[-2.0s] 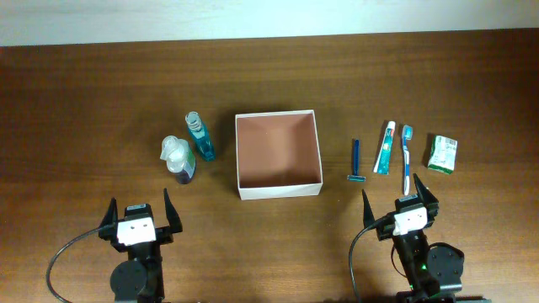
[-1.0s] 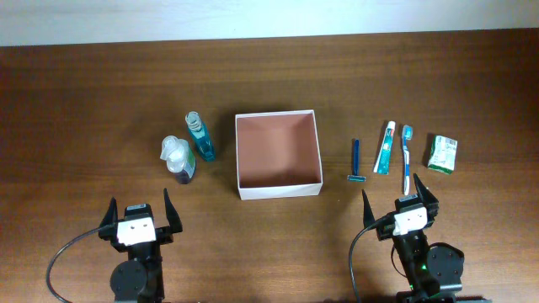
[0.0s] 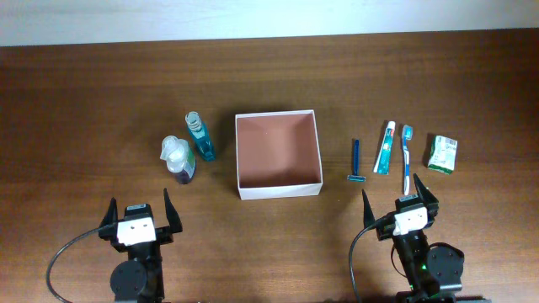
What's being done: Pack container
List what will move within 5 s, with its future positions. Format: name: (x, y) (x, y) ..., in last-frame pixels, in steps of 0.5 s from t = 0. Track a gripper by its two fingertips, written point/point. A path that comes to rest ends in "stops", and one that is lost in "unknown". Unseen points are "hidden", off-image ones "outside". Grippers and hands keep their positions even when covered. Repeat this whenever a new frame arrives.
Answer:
clear pump bottle with purple liquid: (179, 160) (179, 160) (179, 160) (179, 160) (179, 160) (179, 160) (177, 164) (174, 171) (182, 167) (238, 133) (295, 129)
robot's left gripper: (116, 199)/(163, 191) (116, 201)/(164, 192) (108, 174)/(159, 167) (127, 177)/(175, 173) (141, 148)/(184, 148) (154, 141)/(190, 143) (166, 147)/(180, 148) (170, 150)/(177, 151) (165, 138)/(173, 138) (246, 94)/(255, 98) (303, 103)/(310, 106)
robot's right gripper: (364, 191)/(408, 178) (364, 191)/(406, 182) (376, 167)/(421, 161) (379, 164)/(425, 160) (378, 166)/(424, 161) (377, 166)/(423, 161) (378, 166)/(423, 161) (378, 166)/(423, 162) (377, 166)/(423, 162) (400, 160)/(448, 165) (402, 161)/(450, 167)

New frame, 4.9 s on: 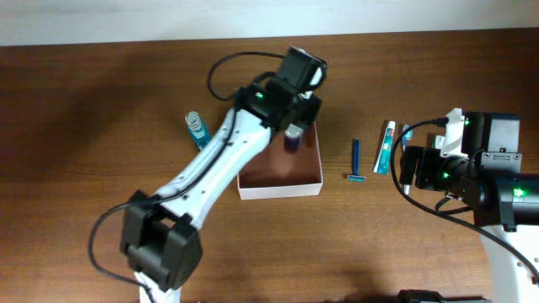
teal mouthwash bottle: (200, 137) (200, 137) (200, 137) (200, 137) (201, 137) (203, 136) (228, 107) (251, 122) (257, 134) stops
robot's left gripper: (299, 99)/(307, 102) (298, 105)/(316, 113) (277, 81)/(317, 101) (151, 119)/(197, 110) (181, 137)/(220, 127) (196, 132)/(209, 128) (209, 99)/(225, 96) (253, 118)/(269, 118) (254, 129)/(268, 130) (241, 124)/(275, 126) (120, 107)/(174, 99)
robot's right gripper: (402, 161)/(450, 167) (402, 161)/(450, 167) (402, 161)/(450, 168) (402, 162)/(450, 168) (402, 162)/(450, 169) (402, 162)/(450, 169) (402, 162)/(450, 169) (402, 162)/(450, 169) (402, 162)/(450, 169) (402, 162)/(450, 169) (435, 143)/(490, 158)

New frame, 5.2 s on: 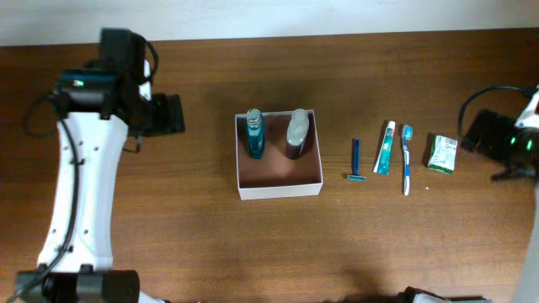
green and white soap packet: (443, 154) (443, 154) (443, 154) (443, 154) (443, 154) (443, 154) (443, 152) (436, 109) (356, 107) (297, 140) (285, 165)
robot's left gripper: (129, 132)/(177, 125) (136, 152)/(182, 145) stops
robot's right gripper: (474, 136)/(526, 161) (453, 149)/(495, 167) (434, 146)/(473, 159) (425, 152)/(461, 166) (422, 152)/(456, 165) (429, 156)/(449, 163) (441, 153)/(443, 154) (465, 109)/(467, 110) (353, 113)/(355, 112) (297, 149)/(297, 148) (290, 173)/(299, 157)

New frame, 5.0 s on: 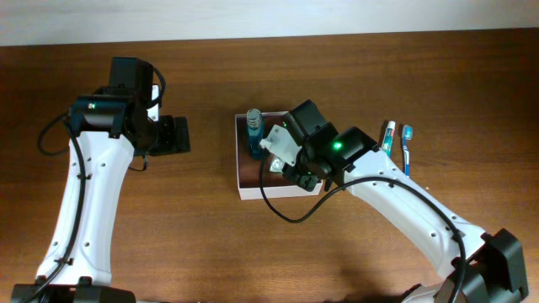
blue and white toothbrush: (406, 159) (406, 159) (406, 159) (406, 159) (406, 159) (406, 159) (411, 160) (397, 139) (364, 118) (286, 152) (280, 173)
robot's left gripper: (136, 148)/(182, 142) (136, 149)/(182, 142) (136, 149)/(182, 142) (136, 149)/(182, 143) (136, 150)/(182, 144) (136, 150)/(182, 144) (136, 150)/(182, 144) (135, 146)/(181, 140) (125, 140)/(174, 133) (111, 148)/(159, 135) (112, 148)/(160, 135)
robot's right gripper: (291, 171)/(298, 159) (299, 162)/(317, 141) (417, 132)/(454, 139) (398, 156)/(427, 162) (395, 157)/(422, 161) (396, 161)/(421, 165) (409, 163)/(411, 163) (410, 156)/(410, 156) (361, 124)/(361, 124) (293, 153)/(293, 153) (284, 165)/(286, 157)

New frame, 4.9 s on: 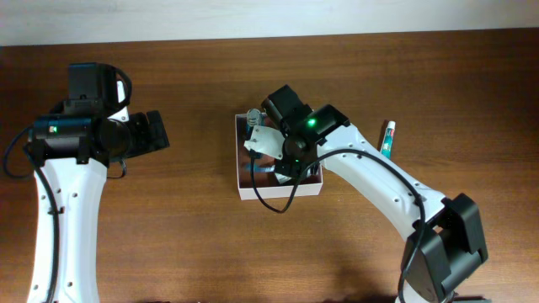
blue and white toothbrush: (280, 169) (276, 184) (276, 184) (276, 184) (276, 184) (276, 184) (276, 184) (276, 184) (276, 184) (276, 184) hidden
teal toothpaste tube: (385, 148) (385, 148) (385, 148) (385, 148) (385, 148) (386, 149) (391, 151) (380, 147) (332, 121) hidden (269, 182)
robot's right gripper: (285, 163)/(286, 159) (291, 155)/(300, 139) (399, 111)/(434, 113) (382, 139)/(412, 143) (375, 145)/(404, 150) (378, 150)/(400, 153) (389, 154)/(389, 154) (391, 145)/(391, 145) (311, 140)/(312, 140) (284, 168)/(285, 162) (291, 156)/(298, 140)

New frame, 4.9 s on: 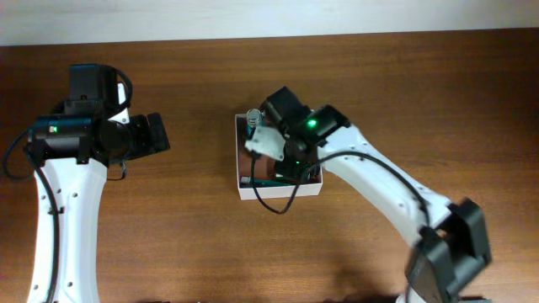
blue disposable razor: hidden (356, 161) (356, 161) (356, 161) (359, 161) (366, 162) (369, 158) hidden (251, 170) stops
robot's left gripper: (113, 151)/(160, 137) (113, 151)/(160, 137) (113, 151)/(160, 137) (113, 151)/(160, 137) (113, 151)/(160, 137) (113, 151)/(160, 137) (113, 151)/(160, 137) (113, 151)/(160, 137) (113, 151)/(160, 137) (116, 144)/(164, 132) (146, 123)/(192, 120)
robot's right gripper: (287, 170)/(291, 155) (354, 113)/(396, 104) (345, 153)/(381, 152) (347, 160)/(378, 161) (358, 161)/(369, 161) (363, 161)/(364, 161) (365, 156)/(365, 156) (297, 152)/(298, 152) (282, 164)/(284, 158) (324, 115)/(340, 104) (369, 98)/(412, 92)

